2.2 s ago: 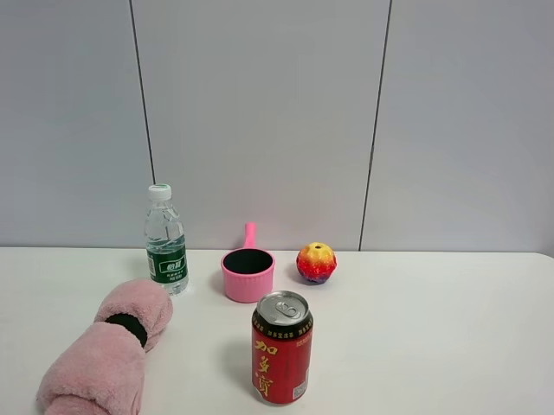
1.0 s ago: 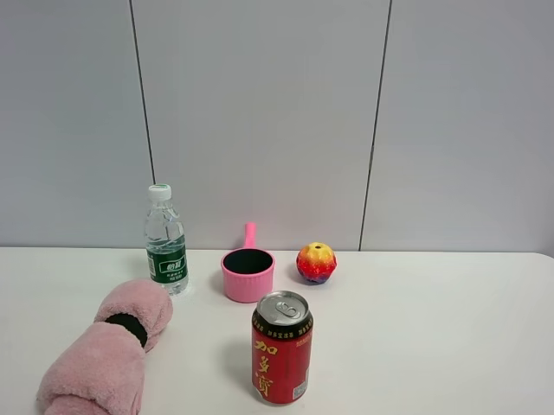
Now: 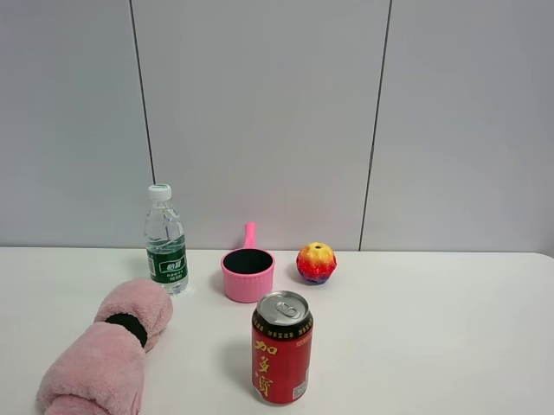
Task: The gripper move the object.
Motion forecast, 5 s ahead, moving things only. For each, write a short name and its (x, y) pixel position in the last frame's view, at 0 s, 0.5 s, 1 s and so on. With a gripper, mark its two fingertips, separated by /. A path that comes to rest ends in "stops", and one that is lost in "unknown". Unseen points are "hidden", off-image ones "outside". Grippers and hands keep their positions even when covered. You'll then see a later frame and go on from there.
red drink can: (282, 348) (282, 348) (282, 348) (282, 348) (282, 348) (282, 348) (282, 348) (282, 348) (283, 348) (308, 279) (361, 187)
black robot gripper: outside outside outside (233, 180)/(222, 170) (267, 256)/(255, 242) (295, 326)/(282, 307) (301, 350)/(285, 320) (305, 377)/(286, 339) (304, 384)/(288, 351) (332, 301)/(317, 281) (390, 198)/(370, 186)

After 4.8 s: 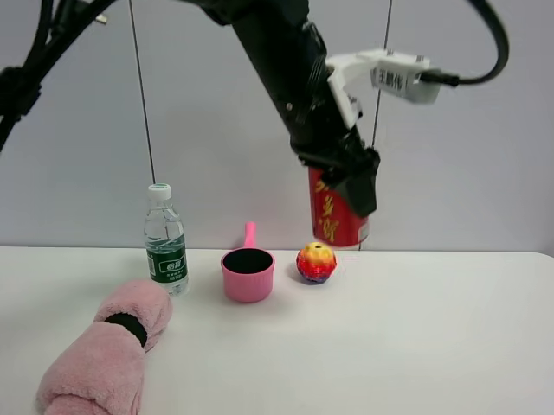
red drink can: (338, 197) (385, 176) (405, 191) (375, 229) (382, 238) (381, 249) (379, 258) (378, 263) (375, 265) (367, 269) (359, 273)
black robot gripper: (367, 211)/(349, 196) (415, 185)/(392, 175) (434, 200)/(411, 192) (399, 240)/(380, 230) (401, 254)/(387, 239) (395, 269)/(386, 250) (391, 281)/(385, 260) (390, 285)/(384, 265) (391, 282)/(385, 254) (395, 276)/(385, 234) (395, 276)/(386, 235)

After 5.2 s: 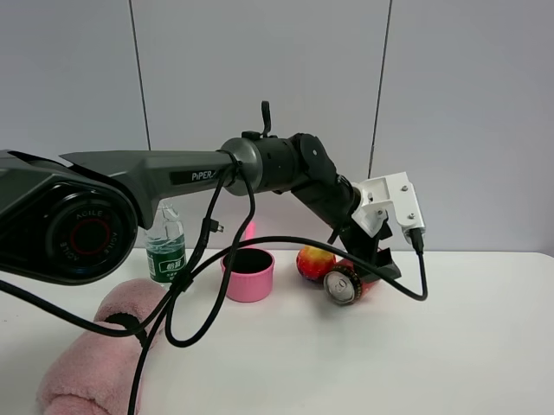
black robot gripper: (396, 277)/(386, 235) (395, 275)/(385, 234) (368, 241)/(349, 216) (331, 172)/(302, 157) (279, 75)/(239, 61) (221, 23)/(172, 10) outside outside outside outside outside

